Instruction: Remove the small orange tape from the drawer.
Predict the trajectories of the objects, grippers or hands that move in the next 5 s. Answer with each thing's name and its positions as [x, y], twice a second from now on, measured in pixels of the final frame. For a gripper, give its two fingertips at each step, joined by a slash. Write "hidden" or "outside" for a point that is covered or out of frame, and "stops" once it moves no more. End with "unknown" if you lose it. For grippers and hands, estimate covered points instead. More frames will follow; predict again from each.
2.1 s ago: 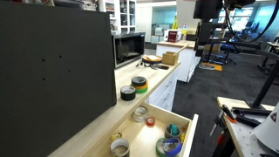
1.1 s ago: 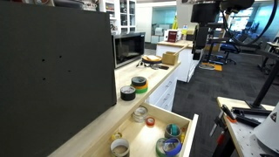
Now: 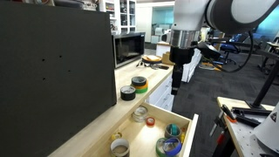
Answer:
gripper: [174, 83]/[173, 94] [176, 95]/[175, 107] [169, 106]/[167, 118] [165, 110]/[161, 121] [164, 110]/[161, 122] [161, 115]/[159, 127] [157, 117]/[154, 128] [154, 119]/[152, 131] [151, 119]/[148, 130] [151, 120]/[149, 131] [149, 121]/[148, 130]

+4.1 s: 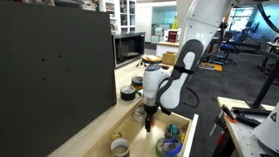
small orange tape roll: [150, 122] [150, 122] [150, 122] [149, 123] [149, 120] [152, 111] [150, 99] [145, 87] [140, 75] [133, 70] [128, 72]
gripper: [151, 119]/[148, 131] [151, 120]/[148, 131] [149, 122]/[148, 130] [149, 124]/[149, 126] [148, 123]/[147, 125] [152, 114]/[152, 116] [153, 100]/[153, 101] [148, 85]/[148, 86] [140, 75]/[140, 76] [132, 72]/[132, 73] [128, 73]/[127, 74]

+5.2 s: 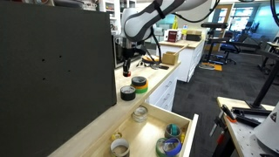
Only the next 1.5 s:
small orange tape roll: [127, 74] [125, 82] [125, 86] [125, 86]
gripper: [127, 75]/[126, 76] [125, 81]/[124, 83] [124, 78]/[123, 84] [131, 68]/[129, 73]

